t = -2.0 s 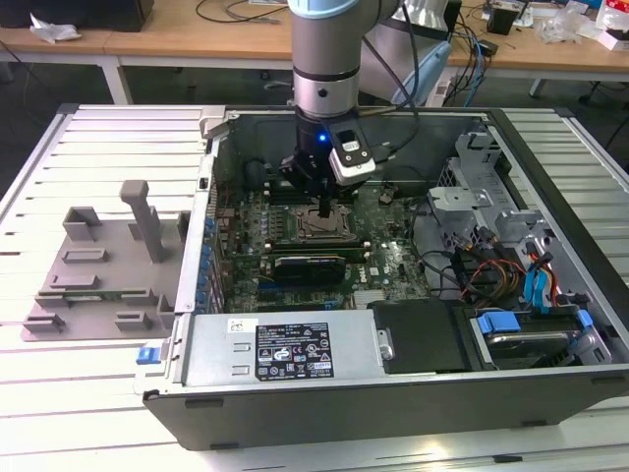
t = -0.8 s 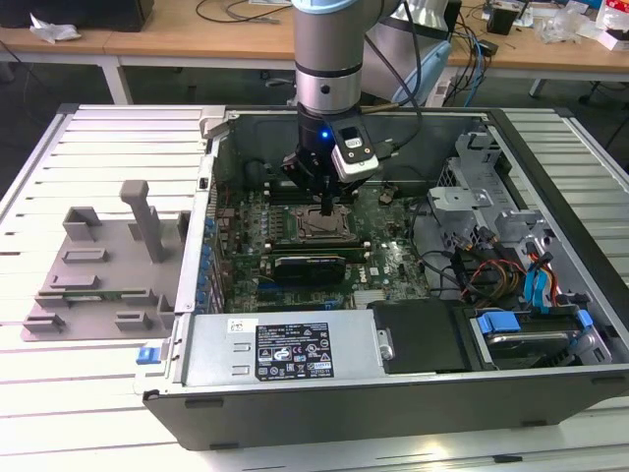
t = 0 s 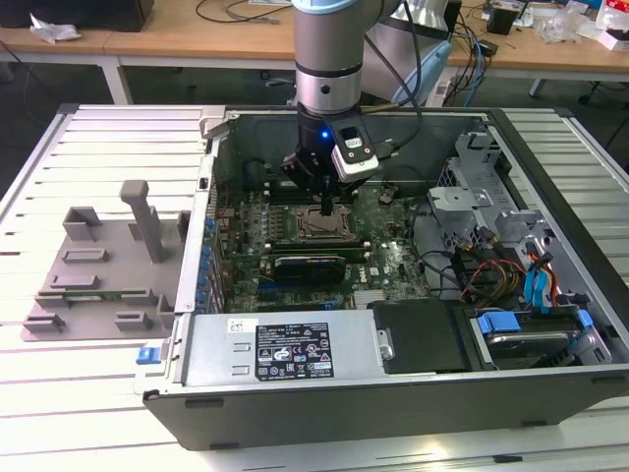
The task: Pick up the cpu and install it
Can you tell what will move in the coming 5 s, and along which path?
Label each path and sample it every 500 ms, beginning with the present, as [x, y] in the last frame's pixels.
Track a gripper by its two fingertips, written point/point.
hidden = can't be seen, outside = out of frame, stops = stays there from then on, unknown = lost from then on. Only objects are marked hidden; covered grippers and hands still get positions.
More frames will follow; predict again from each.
gripper: [328, 214]/[328, 214] [328, 211]/[328, 211] [329, 207]/[328, 207] [329, 211]/[329, 210] [330, 216]/[330, 216] [331, 221]/[330, 221] [331, 225]/[331, 225] [332, 228]/[331, 227] [332, 230]/[332, 230] stops

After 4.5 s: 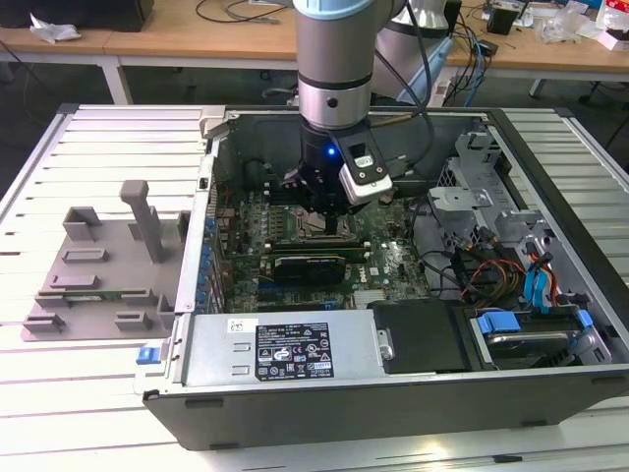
gripper: [333, 232]/[332, 232] [333, 234]/[333, 234] [333, 234]/[333, 234] [333, 232]/[333, 232] [330, 232]/[330, 232] [326, 232]/[326, 232] [326, 232]/[325, 232] [324, 231]/[324, 232] [322, 232]/[321, 232] stops

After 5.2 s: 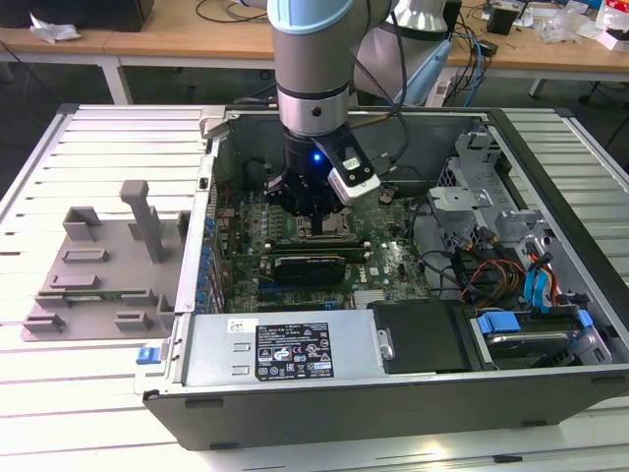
gripper: [318, 232]/[318, 232] [317, 233]/[317, 233] [314, 234]/[314, 234] [312, 235]/[312, 235] [311, 236]/[311, 236] [308, 237]/[308, 237] [307, 239]/[306, 239] [306, 239]/[306, 239] [304, 240]/[303, 241] stops

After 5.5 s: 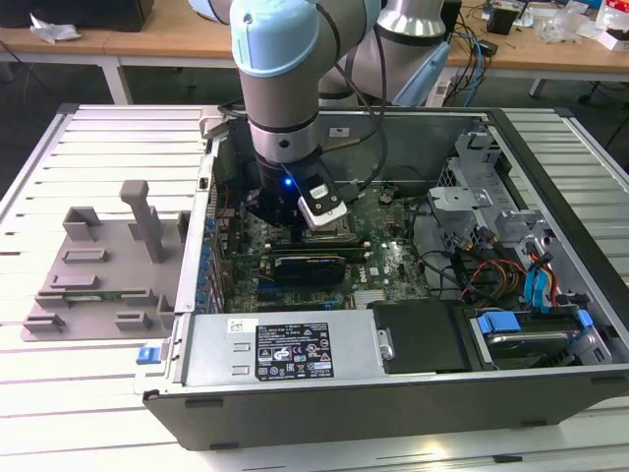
gripper: [299, 239]/[298, 240] [295, 238]/[295, 238] [296, 238]/[295, 238] [296, 224]/[296, 224] [305, 215]/[305, 215] [318, 217]/[318, 217] [317, 224]/[316, 224] [314, 231]/[314, 231] stops

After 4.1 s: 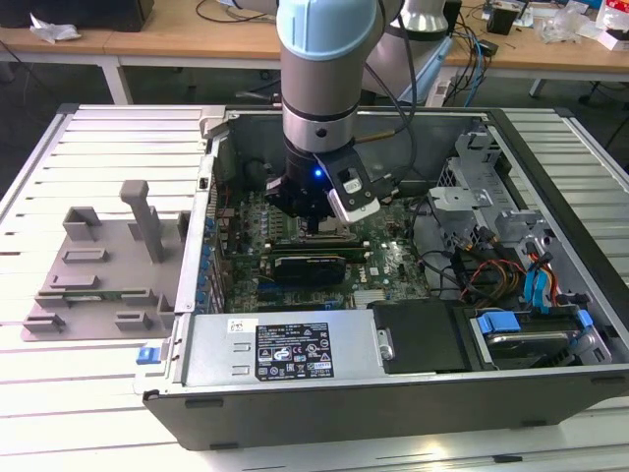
gripper: [314, 231]/[314, 231] [314, 231]/[314, 231] [314, 234]/[314, 234] [313, 238]/[313, 238] [306, 241]/[305, 241] [304, 242]/[304, 242] [298, 238]/[297, 238] [297, 239]/[296, 239] [298, 234]/[298, 234] [303, 233]/[302, 233] [312, 225]/[311, 225]

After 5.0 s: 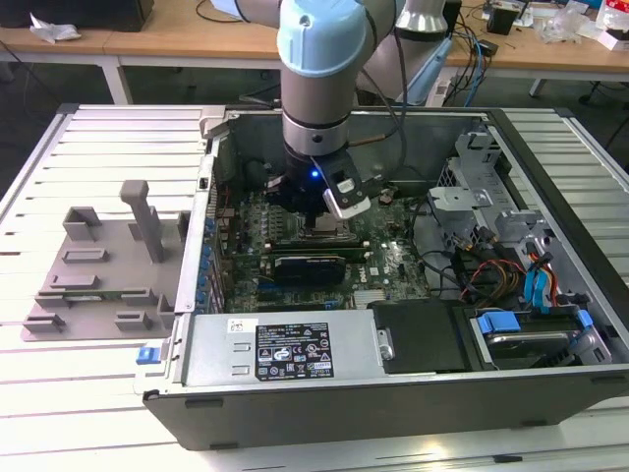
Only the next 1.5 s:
gripper: [312, 225]/[311, 225] [323, 222]/[323, 222] [324, 216]/[324, 216] [324, 216]/[324, 216]

